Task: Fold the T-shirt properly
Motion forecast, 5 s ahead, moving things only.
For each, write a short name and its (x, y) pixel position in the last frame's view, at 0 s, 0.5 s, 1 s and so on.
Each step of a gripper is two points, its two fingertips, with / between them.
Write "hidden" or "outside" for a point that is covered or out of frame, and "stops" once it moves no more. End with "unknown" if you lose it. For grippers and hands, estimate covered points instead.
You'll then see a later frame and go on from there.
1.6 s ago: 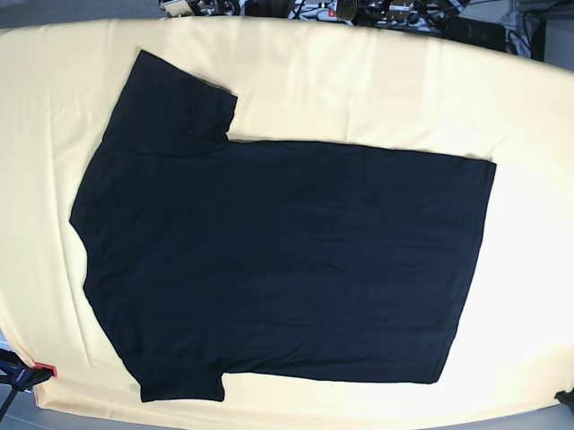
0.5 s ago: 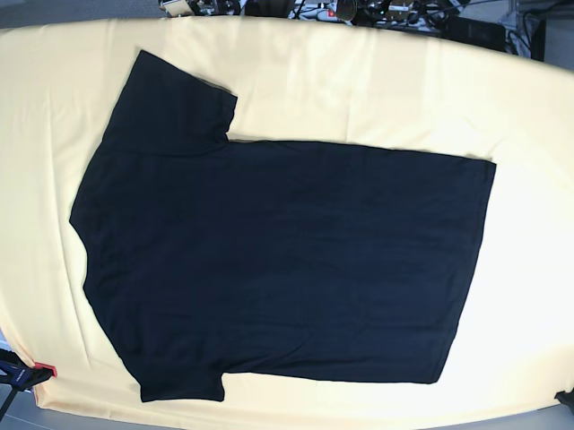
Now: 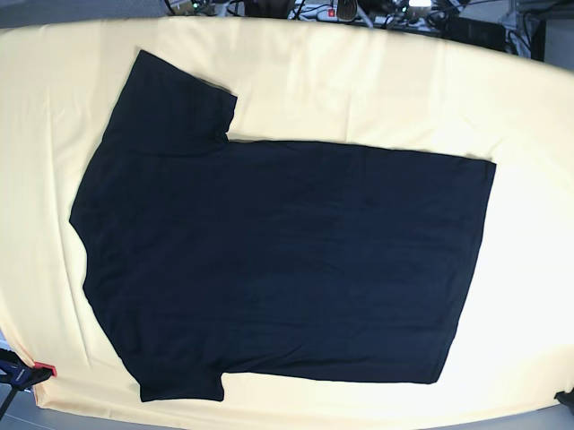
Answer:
black T-shirt: (265, 249) (265, 249) (265, 249) (265, 249) (265, 249) (265, 249) (264, 250) (264, 251) (259, 235) (249, 203) (247, 193)
robot's left gripper: (348, 3)/(347, 3) outside (426, 11)/(425, 11) (436, 105)/(435, 105) (453, 157)/(449, 136) (444, 184)/(443, 160) (443, 179)/(443, 178) (437, 180)/(437, 179) (431, 177)/(431, 175) (440, 157)/(440, 155) (445, 59)/(445, 57)
robot's right gripper: outside outside outside (176, 80)/(175, 81) (176, 104)/(175, 106) (175, 106)/(174, 107) (189, 85)/(169, 108) (190, 70)/(169, 95) (149, 102)/(146, 104) (130, 49)/(128, 52) (122, 1)/(120, 4)

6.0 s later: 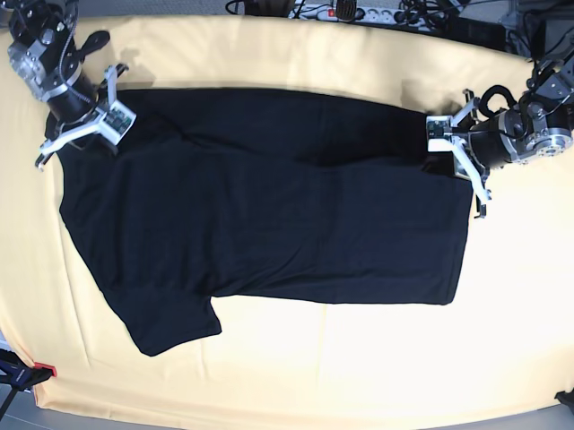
black T-shirt: (253, 202) (253, 209) (253, 209) (253, 210) (253, 214) (252, 215) (253, 213) (253, 213) (253, 213) (252, 197) (240, 159)
robot's left gripper: (413, 171)/(413, 170) (415, 213)/(407, 184) (416, 145)/(417, 102) (419, 152)/(419, 111) (426, 178)/(422, 139) (441, 211)/(430, 175) (429, 182)/(423, 142) (427, 159)/(427, 157) (427, 159)/(427, 157) (429, 123)/(429, 121) (426, 80)/(427, 78)
robot's right gripper: (120, 155)/(118, 158) (123, 178)/(93, 207) (142, 94)/(119, 134) (137, 97)/(118, 127) (130, 95)/(112, 123) (129, 101)/(111, 129) (130, 100)/(112, 129) (125, 101)/(107, 129) (98, 121)/(92, 130) (78, 99)/(76, 102) (63, 58)/(62, 61)

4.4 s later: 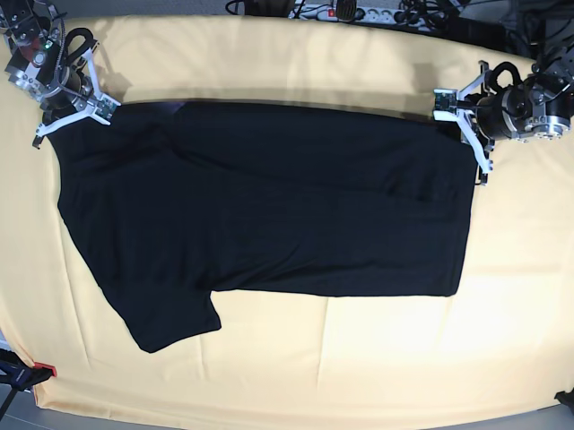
black T-shirt: (255, 205) (239, 164) (244, 141) (245, 137) (245, 137) (245, 137) (245, 137) (245, 137) (245, 137) (254, 154) (254, 153)
robot's left gripper: (429, 132)/(429, 131) (424, 86)/(424, 84) (424, 46)/(425, 44) (427, 64)/(434, 22) (447, 89)/(447, 88) (441, 202)/(440, 201) (498, 233)/(497, 233) (444, 234)/(424, 233) (405, 219)/(404, 219) (420, 256)/(419, 256) (419, 247)/(418, 247)
robot's right gripper: (86, 109)/(84, 112) (62, 68)/(60, 71) (66, 44)/(64, 47) (76, 26)/(59, 61) (18, 88)/(17, 89) (22, 164)/(21, 165) (31, 168)/(30, 169) (31, 173)/(30, 174) (32, 175)/(30, 176) (57, 227)/(34, 229) (78, 255)/(64, 248)

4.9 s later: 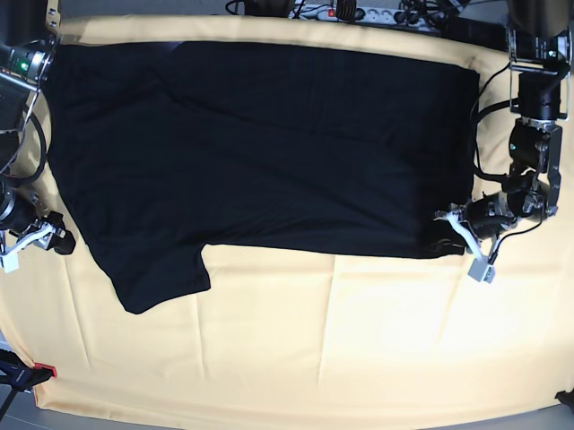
black T-shirt: (254, 153) (254, 153) (254, 153) (255, 153) (254, 151) (254, 131) (254, 126) (253, 118) (252, 115) stops
robot's left gripper: (418, 247)/(418, 247) (418, 247)/(418, 247) (415, 247)/(414, 246) (405, 248)/(405, 247) (392, 239)/(391, 238) (416, 199)/(416, 198) (437, 182)/(436, 181) (440, 172)/(439, 171) (443, 145)/(430, 128) stops
robot's right gripper: (75, 255)/(59, 249) (106, 256)/(93, 249) (105, 252)/(103, 252) (113, 241)/(111, 241) (98, 233)/(95, 235) (78, 213)/(75, 215) (69, 203)/(67, 205) (72, 182)/(70, 184) (84, 181)/(61, 198) (101, 206)/(72, 214) (137, 206)/(109, 214)

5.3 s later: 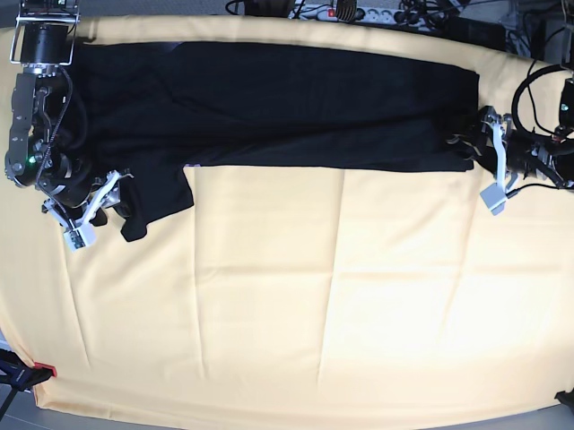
robot's left gripper: (443, 144)/(429, 127) (443, 145)/(429, 128) (442, 145)/(429, 128) (442, 145)/(429, 128) (442, 146)/(428, 128) (442, 145)/(429, 127) (463, 147)/(449, 129) (490, 150)/(475, 132) (490, 150)/(475, 132) (489, 150)/(475, 131) (510, 185)/(493, 173)
robot's right gripper: (135, 217)/(110, 226) (147, 244)/(124, 253) (144, 222)/(128, 228) (148, 217)/(146, 218) (151, 165)/(149, 167) (143, 108)/(142, 110) (121, 94)/(119, 96) (112, 108)/(110, 110) (113, 81)/(96, 100) (113, 126)/(93, 146) (134, 108)/(133, 109)

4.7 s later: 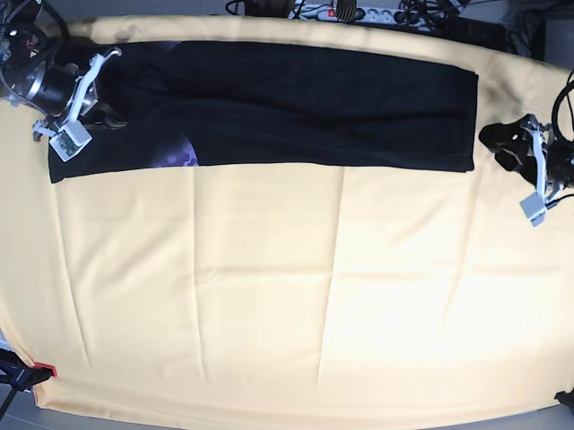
black T-shirt: (257, 107) (257, 107) (257, 107) (257, 107) (257, 107) (277, 109) (326, 112) (326, 112) (314, 112) (302, 111) (290, 111)
robot's left gripper: (488, 154)/(474, 135) (507, 161)/(491, 153) (479, 123)/(463, 120) (443, 121)/(430, 114) (428, 142)/(426, 142) (453, 144)/(451, 143) (518, 155)/(516, 154) (502, 152)/(500, 151) (432, 138)/(430, 135) (406, 158)/(389, 138) (407, 160)/(391, 137)
robot's right gripper: (128, 125)/(127, 126) (132, 107)/(131, 107) (132, 107)/(131, 107) (132, 107)/(131, 107) (132, 107)/(131, 107) (147, 126)/(133, 136) (142, 130)/(127, 141) (143, 133)/(128, 144) (152, 135)/(136, 145) stops

